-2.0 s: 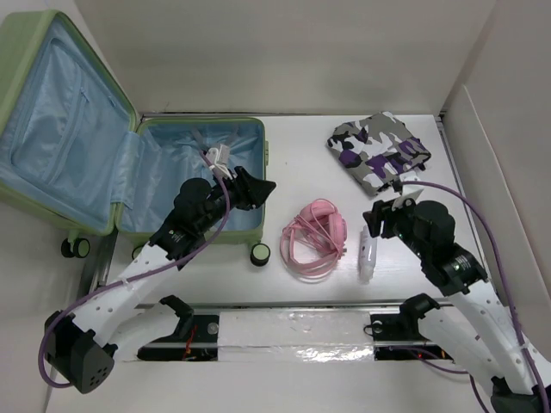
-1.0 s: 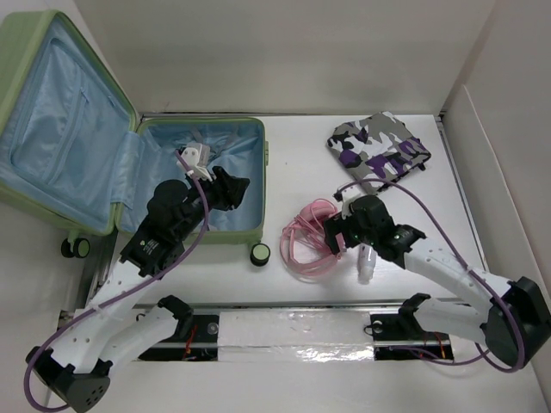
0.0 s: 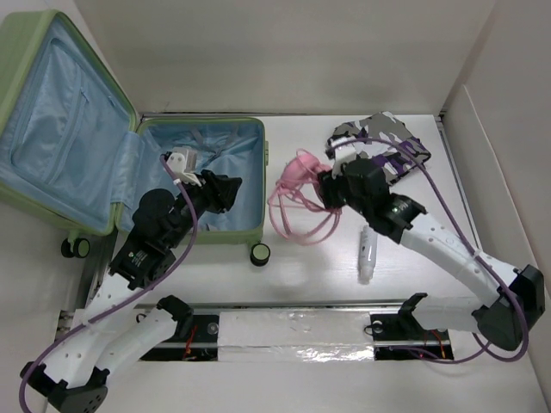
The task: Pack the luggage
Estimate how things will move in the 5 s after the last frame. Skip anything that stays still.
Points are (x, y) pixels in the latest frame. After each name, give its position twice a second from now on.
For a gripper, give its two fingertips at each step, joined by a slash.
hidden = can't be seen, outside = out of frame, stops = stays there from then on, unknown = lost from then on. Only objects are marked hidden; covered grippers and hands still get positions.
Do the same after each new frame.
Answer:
pink headphones with cable: (305, 194) (237, 175) (204, 199) stops
white bottle: (368, 253) (368, 253) (368, 253) (368, 253) (368, 253) hidden hidden hidden hidden (174, 161) (172, 167)
robot's left gripper: (227, 175)/(239, 177) (196, 177)/(208, 177) (199, 177)/(211, 177) (239, 179)/(242, 179) (349, 225)/(365, 233) (367, 239)/(390, 252) (360, 244)/(371, 251) (312, 179)/(326, 182) (180, 135)/(194, 131) (167, 164)/(179, 162) (168, 159)/(189, 154)
robot's right gripper: (318, 190)/(331, 183) (228, 157)/(238, 148) (203, 191)/(220, 175) (312, 119)/(312, 119) (381, 153)/(408, 148) (399, 153)/(432, 147) (397, 155)/(429, 147) (378, 165)/(406, 154) (334, 184)/(357, 171) (335, 181)/(359, 169) (341, 180)/(356, 174)

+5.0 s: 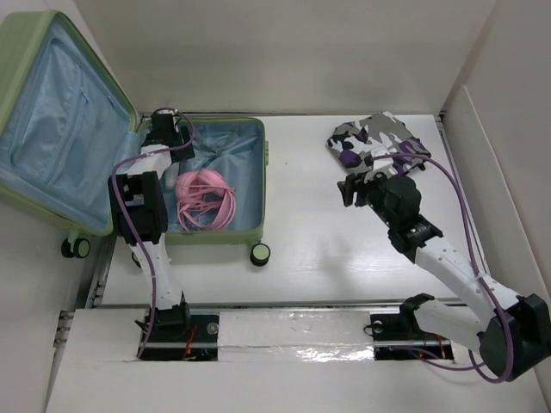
purple and grey camouflage garment: (379, 151) (379, 151) (378, 153) (377, 155) (371, 166) (360, 182) (358, 188) (366, 184) (360, 182) (274, 148) (207, 147)
robot's left gripper: (167, 159)/(188, 155) (221, 99)/(225, 98) (317, 174)/(320, 175) (320, 179)/(341, 182) (329, 182)/(347, 182) (316, 194)/(334, 190) (314, 194)/(335, 186) (332, 187)/(335, 185) (328, 173)/(331, 173) (227, 114)/(231, 113) (167, 159)/(169, 157)
robot's right gripper: (340, 181)/(358, 173) (360, 178)/(369, 176) (367, 180)/(386, 179) (374, 181)/(374, 181) (356, 204)/(356, 204) (344, 201)/(365, 197) (346, 203)/(368, 196) (342, 206)/(363, 195) (348, 191)/(371, 182) stops

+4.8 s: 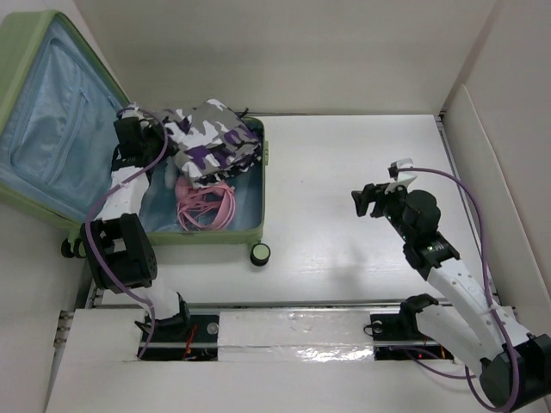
green hard-shell suitcase: (126, 145) (126, 145) (126, 145) (126, 145) (126, 145) (126, 144) (136, 145) (157, 148) (180, 153) (200, 158) (208, 161)
pink headphones with cable: (205, 199) (207, 202) (207, 202) (207, 202) (207, 202) (207, 202) (207, 202) (208, 202) (211, 202) hidden (231, 194)
purple and grey camouflage garment: (211, 142) (201, 154) (201, 156) (201, 157) (201, 157) (201, 157) (201, 157) (202, 157) hidden hidden hidden
robot's left gripper: (174, 144)/(177, 142) (166, 171)/(169, 168) (161, 184)/(173, 172) (93, 194)/(94, 191) (66, 234)/(74, 216) (60, 216)/(63, 209) (90, 202)/(94, 198) (148, 183)/(151, 182) (246, 198)/(255, 203) (295, 247)/(295, 251) (248, 155)/(260, 161)
robot's right gripper: (353, 191)/(376, 184) (350, 191)/(373, 183) (350, 192)/(370, 183) (354, 191)/(354, 191) (350, 194)/(352, 193) (341, 200)/(343, 199) (341, 199)/(343, 197) (341, 199)/(344, 198) (344, 198)/(346, 196) (346, 196)/(349, 194) (345, 195)/(345, 195)

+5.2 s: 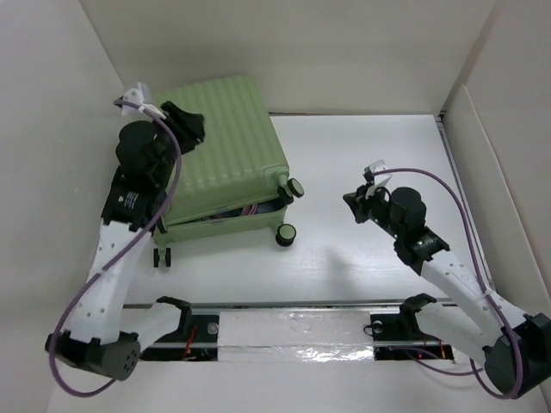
green hard-shell suitcase: (208, 161) (208, 161) (229, 159) (261, 150) (265, 149) (265, 149) (265, 149) (271, 158) (285, 169) (283, 173) (290, 171)
pink headphones with cable: (231, 194) (231, 194) (253, 188) (291, 173) (295, 170) (295, 170) (295, 170) hidden hidden hidden hidden
robot's left gripper: (188, 122)/(200, 116) (104, 191)/(108, 183) (159, 203)/(163, 198) (253, 227)/(257, 226) (198, 136)/(209, 127) (146, 112)/(154, 102) (172, 119)/(178, 111) (198, 150)/(202, 142) (210, 193)/(216, 186) (216, 221)/(223, 216) (236, 221)/(244, 216)
robot's right gripper: (343, 195)/(343, 195) (341, 196)/(341, 196) (350, 192)/(351, 192) (344, 198)/(363, 187) (349, 188)/(349, 188) (353, 186)/(353, 186) (361, 187)/(361, 187) (349, 173)/(351, 173) (345, 156)/(348, 156) (317, 116)/(332, 111) (344, 128)/(350, 123)

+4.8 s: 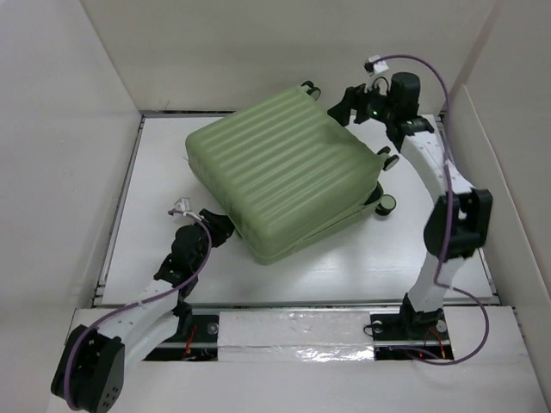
green hard-shell suitcase: (286, 173) (296, 169) (301, 167) (301, 167) (304, 165) (296, 167) (287, 171) stops
robot's left gripper: (228, 220)/(234, 216) (241, 218)/(251, 212) (235, 219)/(248, 212) (233, 209)/(244, 202) (240, 197)/(244, 194) (240, 214)/(245, 211) (242, 227)/(251, 224) (244, 235)/(246, 235) (249, 222)/(252, 221) (244, 225)/(246, 224) (278, 248)/(281, 249)
robot's right gripper: (328, 111)/(345, 103) (329, 192)/(329, 192) (317, 248)/(325, 240) (333, 232)/(339, 228) (387, 201)/(389, 201) (377, 178)/(379, 178) (368, 171)/(381, 170) (346, 226)/(348, 225) (326, 243)/(332, 235) (321, 237)/(323, 236) (325, 238)/(325, 238)

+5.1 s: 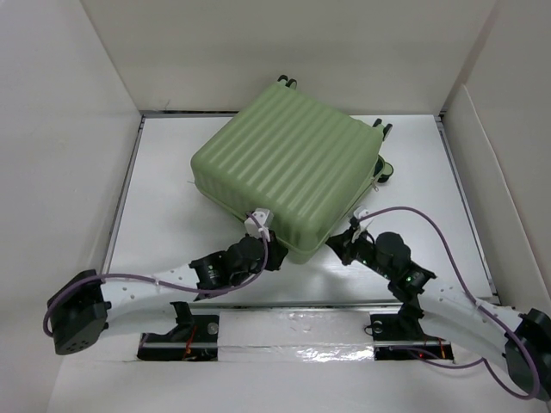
green hard-shell suitcase: (289, 170) (294, 166) (300, 161) (297, 161) (295, 162) (305, 163) (315, 165) (312, 159) (311, 164) stops
robot's left gripper: (284, 247)/(287, 248) (291, 239)/(294, 239) (295, 237)/(298, 238) (246, 212)/(257, 210) (227, 207)/(235, 203) (232, 207)/(236, 205) (245, 205)/(250, 203) (249, 214)/(253, 213) (240, 217)/(247, 214) (194, 153)/(205, 141) (215, 135)/(224, 124)
robot's right gripper: (324, 239)/(324, 239) (317, 253)/(317, 253) (303, 252)/(303, 252) (289, 250)/(289, 250) (287, 253)/(287, 253) (286, 253)/(286, 253) (284, 251)/(284, 251) (259, 232)/(259, 232) (265, 261)/(280, 245) (343, 212)/(343, 212) (397, 194)/(397, 194)

